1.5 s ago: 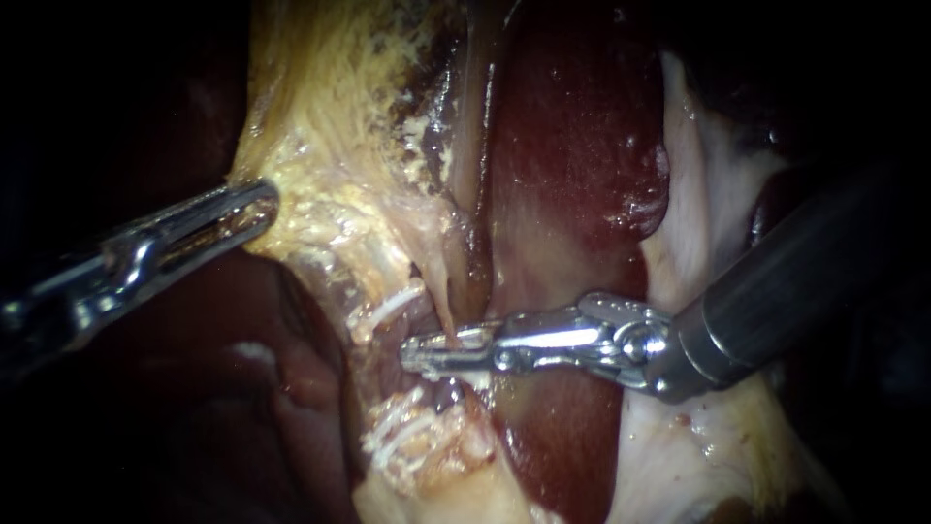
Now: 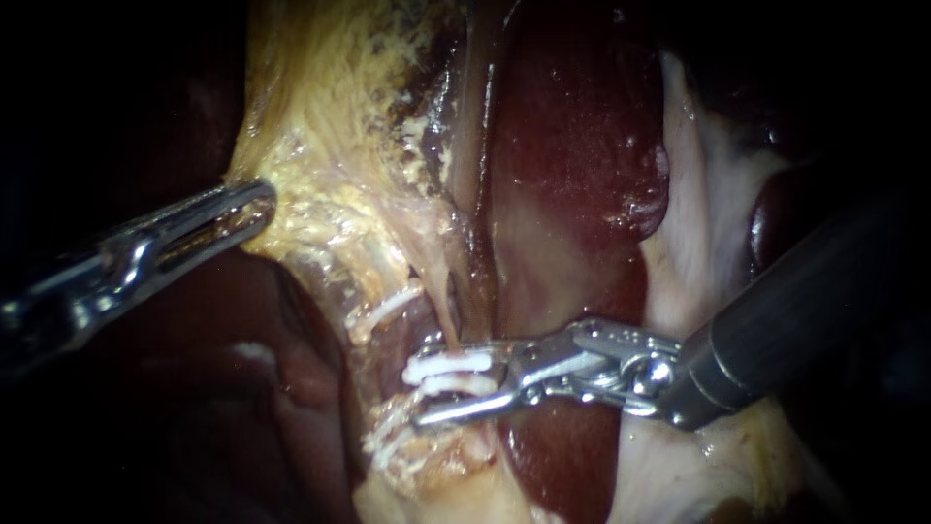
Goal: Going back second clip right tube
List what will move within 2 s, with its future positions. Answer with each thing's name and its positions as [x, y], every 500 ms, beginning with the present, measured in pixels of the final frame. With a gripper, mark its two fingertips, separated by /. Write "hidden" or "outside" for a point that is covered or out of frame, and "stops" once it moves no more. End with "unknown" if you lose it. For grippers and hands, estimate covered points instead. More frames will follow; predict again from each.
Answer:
white surgical clip: [447, 364] [444, 360] [441, 355] [465, 360] [483, 361]
yellowish gallbladder: [354, 138] [354, 138] [354, 138] [396, 137] [439, 135]
left gripper: [271, 192]/[269, 213] [271, 192]/[269, 213] [271, 192]/[269, 213] [343, 196]/[345, 215] [420, 194]/[425, 211]
right gripper: [409, 365]/[416, 419] [487, 297]/[494, 366] [566, 229]/[572, 313] [563, 246]/[570, 333] [561, 249]/[570, 336]

